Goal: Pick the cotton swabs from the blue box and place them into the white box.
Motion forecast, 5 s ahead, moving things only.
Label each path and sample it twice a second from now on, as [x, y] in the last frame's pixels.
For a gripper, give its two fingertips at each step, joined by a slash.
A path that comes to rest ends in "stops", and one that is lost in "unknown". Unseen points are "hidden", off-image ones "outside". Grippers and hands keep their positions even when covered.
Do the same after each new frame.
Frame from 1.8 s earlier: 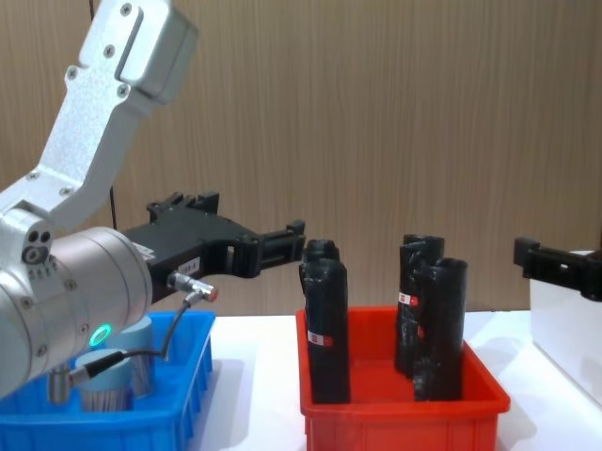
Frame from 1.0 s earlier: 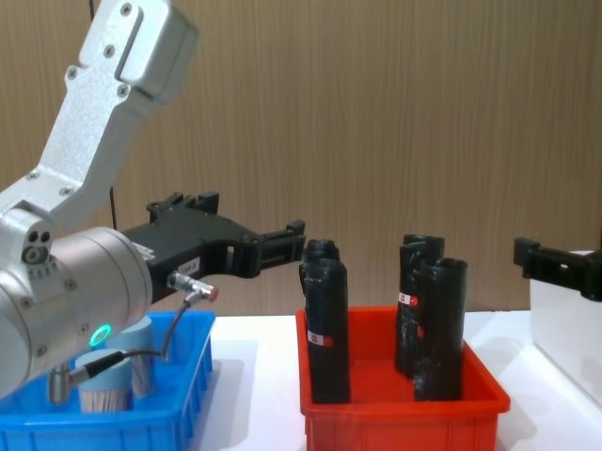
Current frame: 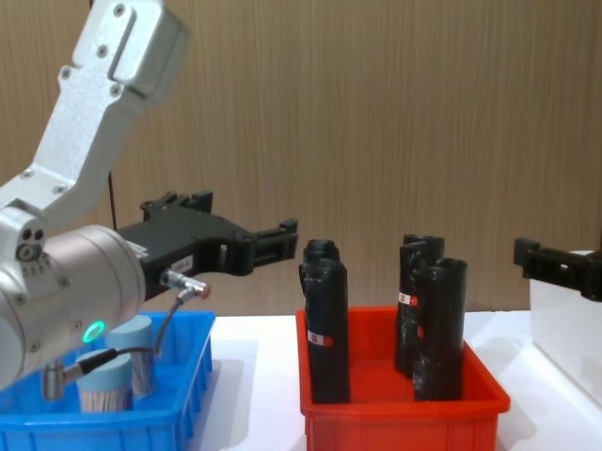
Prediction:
clear jar of sticks with light blue lid: [106, 391] [106, 391] [106, 391] [106, 391] [106, 391] [106, 391] [109, 390] [113, 390] [112, 371] [144, 288] [220, 252]
left gripper: [292, 238]/[205, 205] [231, 254]/[146, 232] [171, 269]/[88, 259] [140, 288]/[60, 282] [134, 312]/[59, 308] [140, 335]/[69, 332] [149, 352]/[82, 348] [158, 367]/[96, 364] [149, 350]/[99, 342] [182, 266]/[130, 257] [257, 223]/[209, 218]

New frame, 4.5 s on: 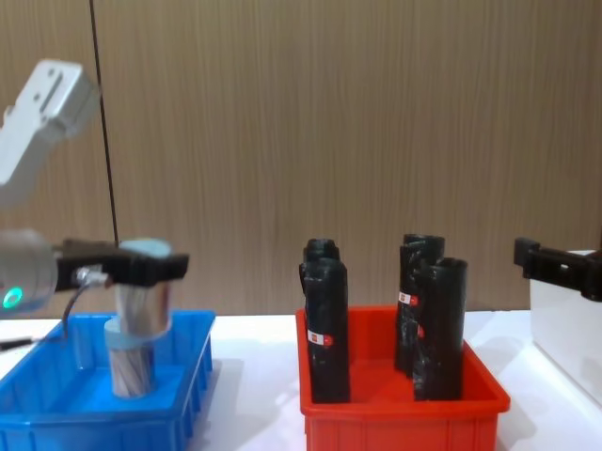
clear jar of sticks with light blue lid: [144, 288] [220, 252] [296, 215] [365, 182] [395, 172] [403, 169] stops
left gripper: [182, 266]/[130, 257] [257, 223]/[209, 218] [332, 179]/[288, 178] [401, 142]/[358, 145] [433, 130]/[388, 135] [442, 126]/[395, 132] [446, 124]/[398, 131] stops
right gripper: [521, 254]/[600, 239] [521, 254]/[600, 239] [521, 254]/[600, 239] [521, 254]/[600, 239] [519, 254]/[600, 239] [488, 262]/[569, 237] [461, 256]/[537, 231] [437, 233]/[509, 216] [410, 215]/[476, 202] [387, 205]/[448, 194] [376, 201]/[433, 191]

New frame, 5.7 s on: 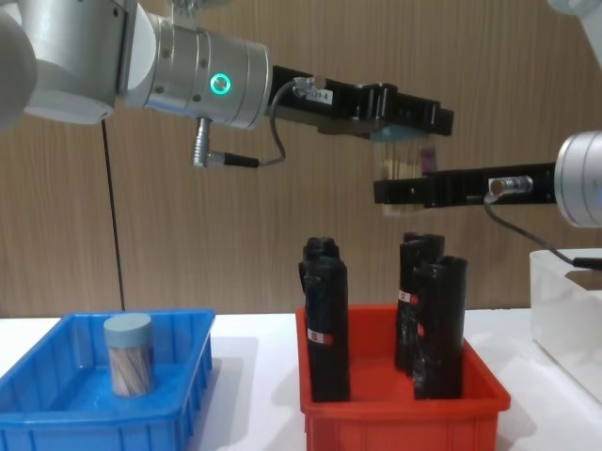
clear jar of sticks with light blue lid: [407, 166] [415, 151] [418, 150] [456, 171] [516, 189] [571, 197] hidden hidden hidden hidden hidden
right gripper: [379, 192]/[416, 187] [387, 180]/[421, 177] [389, 179]/[424, 176] [429, 199]/[466, 194] [490, 215]/[529, 210] [546, 223]/[585, 218] outside outside outside outside outside

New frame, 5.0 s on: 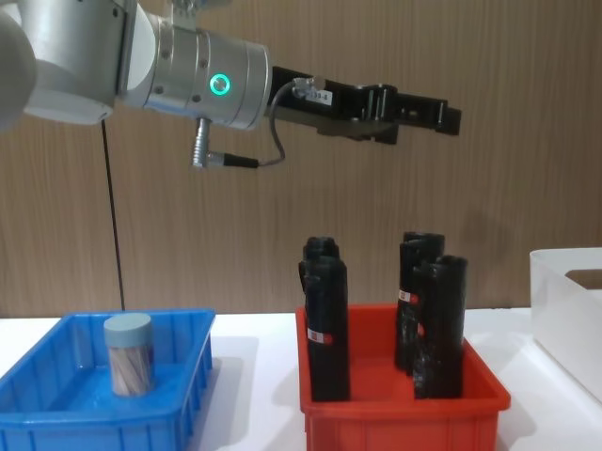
left gripper: [455, 121]/[390, 132] [450, 129]/[385, 137] [419, 167]/[353, 164] [379, 206]/[310, 194] [344, 230]/[270, 206] [315, 240]/[233, 208] [298, 240]/[212, 207] stops
right gripper: outside outside outside [575, 247]/[600, 236] [537, 253]/[600, 239] [521, 254]/[600, 239] [521, 254]/[600, 239] [521, 254]/[600, 239] [515, 263]/[597, 244] [495, 263]/[567, 248] [465, 254]/[532, 244]

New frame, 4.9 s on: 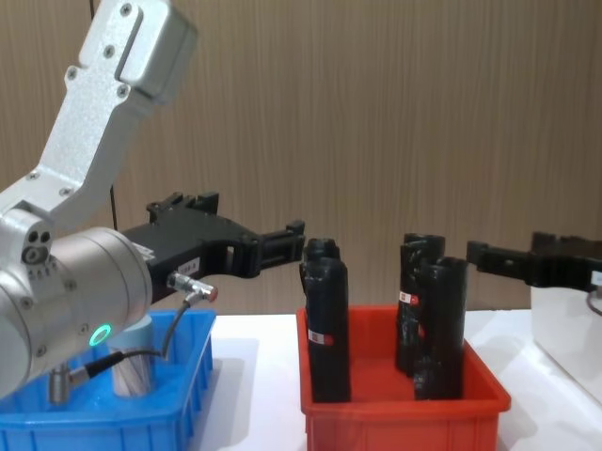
black garbage bag roll: [440, 337] [440, 337] [440, 337] [440, 337] [439, 335] [438, 330] [437, 326] [469, 267] [510, 195] [563, 148] hidden
right gripper: [473, 255]/[539, 244] [434, 250]/[504, 243] [426, 258]/[491, 250] [419, 266]/[478, 257] [417, 271]/[468, 262] [418, 275]/[461, 266] [420, 279]/[453, 270] [454, 221]/[486, 214] [496, 147]/[530, 143] [552, 97]/[588, 95] outside

